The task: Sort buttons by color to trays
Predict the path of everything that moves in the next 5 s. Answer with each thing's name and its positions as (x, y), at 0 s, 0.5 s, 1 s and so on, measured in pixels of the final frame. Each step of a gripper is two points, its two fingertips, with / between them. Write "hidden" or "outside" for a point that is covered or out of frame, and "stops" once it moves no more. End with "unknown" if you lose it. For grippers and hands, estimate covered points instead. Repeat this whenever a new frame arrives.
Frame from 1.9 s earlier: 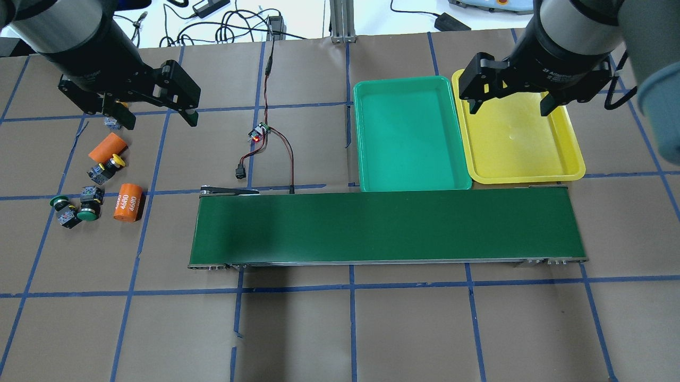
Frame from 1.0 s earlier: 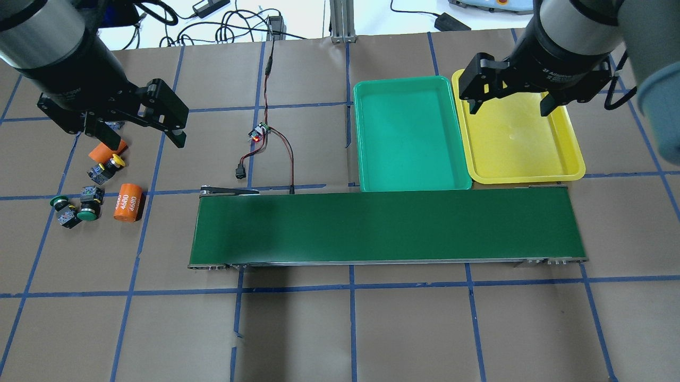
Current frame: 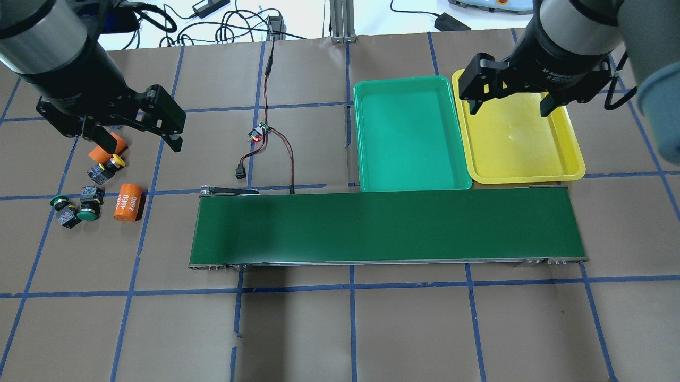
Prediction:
orange cylinder marked 4680: (129, 202) (129, 202) (129, 202) (129, 202) (131, 203) (140, 193) (186, 197) (225, 213) (243, 221) (252, 221) (263, 222)
robot's left gripper: (119, 149)/(178, 147) (121, 148)/(168, 148) (106, 174)/(145, 173) (106, 190)/(142, 191) (121, 199)/(148, 200) (133, 189)/(151, 191) (191, 186)/(205, 199) (235, 208)/(242, 226) (234, 203)/(247, 229) (171, 171)/(195, 196) (97, 132)/(125, 144)

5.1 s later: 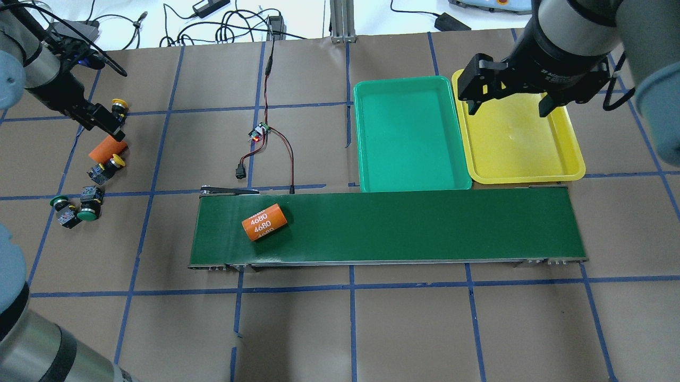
orange cylinder marked 4680: (265, 222) (270, 222) (280, 222) (290, 222) (297, 222) (307, 221) (314, 221) (320, 221) (331, 221) (340, 221) (348, 220)
plain orange cylinder: (108, 147) (108, 147) (109, 148) (110, 151) (111, 144) (154, 158) (201, 187) (226, 207) (242, 222) (252, 230) (261, 229)
robot's left gripper: (93, 128)/(121, 139) (93, 126)/(120, 134) (96, 147)/(123, 151) (104, 150)/(121, 153) (104, 141)/(119, 145) (157, 157)/(165, 169) (215, 190)/(218, 207) (234, 209)/(238, 228) (213, 181)/(222, 217) (120, 166)/(137, 192) (61, 174)/(85, 189)
robot's right gripper: (474, 108)/(538, 111) (473, 108)/(537, 111) (474, 108)/(538, 111) (474, 108)/(538, 111) (474, 108)/(538, 111) (474, 108)/(538, 111) (474, 108)/(538, 111) (473, 108)/(537, 111) (473, 108)/(537, 111) (473, 108)/(537, 111) (475, 135)/(539, 138)

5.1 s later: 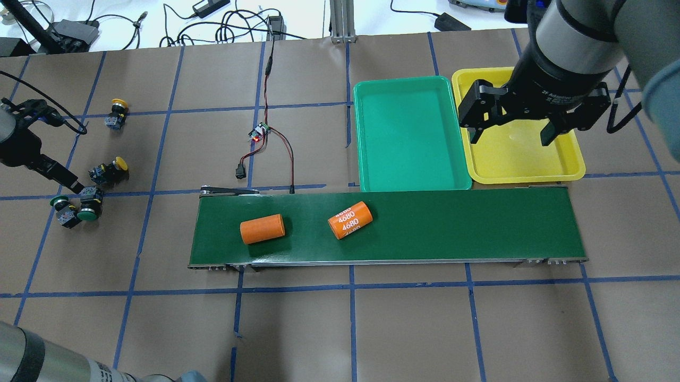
orange cylinder marked 4680: (350, 220) (358, 220) (366, 220) (372, 220) (380, 219) (389, 219) (397, 219) (405, 219) (413, 218) (421, 218) (428, 218)
plain orange cylinder: (262, 229) (270, 227) (278, 225) (284, 224) (292, 223) (301, 223) (308, 223) (315, 223) (324, 223) (332, 223) (339, 222)
green push button: (66, 211) (66, 211) (66, 211) (66, 211) (63, 209) (59, 206) (91, 199) (164, 196) (212, 207) (234, 216) (242, 217)
robot's left gripper: (56, 177)/(81, 190) (45, 190)/(66, 206) (39, 194)/(52, 216) (48, 200)/(60, 221) (58, 207)/(71, 229) (52, 205)/(65, 223) (65, 199)/(90, 209) (158, 205)/(190, 207) (204, 218)/(236, 218) (217, 220)/(251, 218) (190, 193)/(228, 191)

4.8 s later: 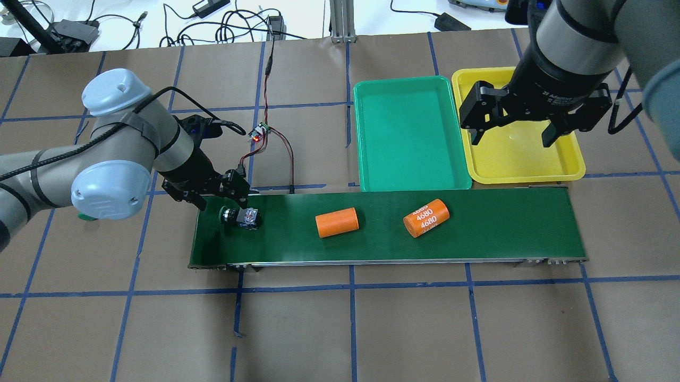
orange cylinder marked 4680: (426, 218) (433, 218) (443, 218) (452, 217) (460, 217) (468, 216) (477, 216) (485, 216) (490, 216) (499, 216) (509, 216)
plain orange cylinder: (337, 223) (344, 222) (354, 222) (362, 222) (371, 222) (379, 221) (387, 221) (394, 221) (400, 221) (410, 220) (419, 220)
green push button: (240, 216) (247, 218) (257, 218) (265, 218) (273, 218) (281, 218) (289, 218) (296, 218) (302, 217) (311, 217) (321, 217)
green push button: (90, 204) (90, 204) (90, 204) (88, 202) (85, 201) (100, 193) (169, 192) (226, 206) (235, 213) (245, 212) (256, 210)
robot's left gripper: (207, 207)/(244, 205) (135, 183)/(173, 183) (68, 188)/(103, 187) (63, 202)/(96, 201) (73, 205)/(99, 205) (84, 195)/(99, 195) (171, 187)/(189, 185) (226, 213)/(242, 212) (209, 200)/(245, 198) (133, 148)/(172, 146) (88, 136)/(125, 129)
robot's right gripper: (476, 138)/(541, 141) (476, 138)/(541, 141) (477, 138)/(541, 141) (477, 139)/(541, 142) (477, 139)/(541, 142) (477, 139)/(542, 141) (473, 147)/(537, 149) (452, 188)/(504, 189) (444, 218)/(490, 216) (445, 227)/(489, 217) (447, 235)/(489, 219)

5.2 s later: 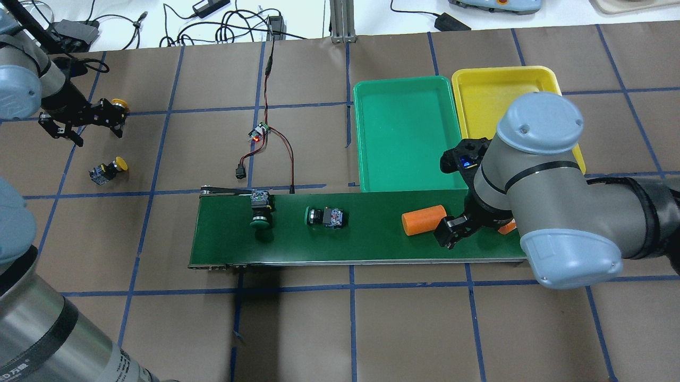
orange cylinder marked 4680: (513, 215) hidden hidden hidden (548, 212) (554, 212) hidden hidden hidden hidden hidden
plain orange cylinder: (424, 220) (433, 220) (441, 220) (450, 219) (459, 219) (467, 219) (474, 219) (482, 219) (492, 219) (499, 218) (507, 218)
green push button: (325, 216) (334, 216) (342, 216) (350, 216) (358, 216) (367, 216) (374, 215) (382, 215) (390, 215) (397, 215) (405, 215)
green push button: (260, 209) (268, 209) (277, 209) (285, 209) (293, 209) (301, 209) (308, 208) (316, 208) (324, 208) (331, 208) (340, 208)
yellow push button: (108, 170) (108, 170) (108, 170) (119, 173) (139, 179) (184, 203) (217, 211) (234, 213) (245, 216) (252, 216) (261, 216)
robot's left gripper: (83, 144)/(119, 135) (84, 162)/(119, 153) (88, 169)/(122, 161) (88, 182)/(118, 174) (108, 181)/(138, 175) (171, 209)/(201, 205) (212, 212)/(242, 213) (218, 215)/(253, 216) (183, 188)/(222, 191) (91, 141)/(126, 147) (77, 105)/(110, 111)
robot's right gripper: (448, 241)/(490, 225) (435, 243)/(477, 224) (433, 243)/(467, 215) (450, 240)/(468, 201) (478, 231)/(482, 189) (482, 237)/(483, 195) (478, 243)/(478, 202) (478, 242)/(477, 202) (482, 242)/(478, 201) (482, 242)/(475, 202) (480, 245)/(473, 205)

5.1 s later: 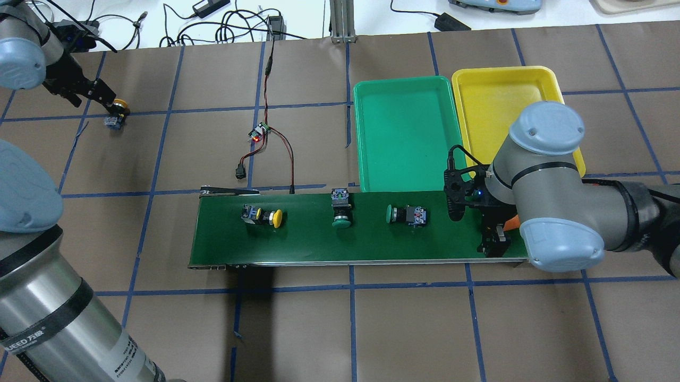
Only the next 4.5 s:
plain orange cylinder: (509, 218) (516, 218) hidden hidden hidden hidden hidden hidden hidden (595, 219)
green push button: (407, 215) (414, 214) (421, 214) (429, 214) (437, 214) (445, 214) (452, 214) (459, 214) (461, 208) (458, 176)
green push button: (341, 208) (348, 208) (354, 208) (363, 207) (371, 207) (379, 207) (386, 207) (393, 207) (401, 206) (407, 206)
yellow push button: (262, 216) (269, 216) (275, 216) (283, 216) (292, 216) (299, 216) (307, 216) (314, 216) (322, 216) (328, 216)
yellow push button: (117, 115) (117, 115) (117, 115) (117, 115) (123, 126) (161, 156) (208, 198) (231, 217) (241, 219) (248, 220)
robot's left gripper: (79, 104)/(111, 110) (91, 110)/(121, 115) (99, 119)/(127, 123) (106, 119)/(123, 122) (111, 132)/(125, 134) (151, 161)/(167, 162) (208, 208)/(225, 208) (214, 217)/(242, 217) (186, 172)/(230, 173) (150, 124)/(203, 125)
robot's right gripper: (479, 247)/(473, 207) (476, 248)/(471, 209) (475, 237)/(471, 198) (474, 232)/(470, 194) (473, 236)/(469, 198) (473, 237)/(469, 199) (473, 237)/(469, 200) (472, 234)/(469, 204) (470, 224)/(469, 207) (464, 186)/(463, 169)

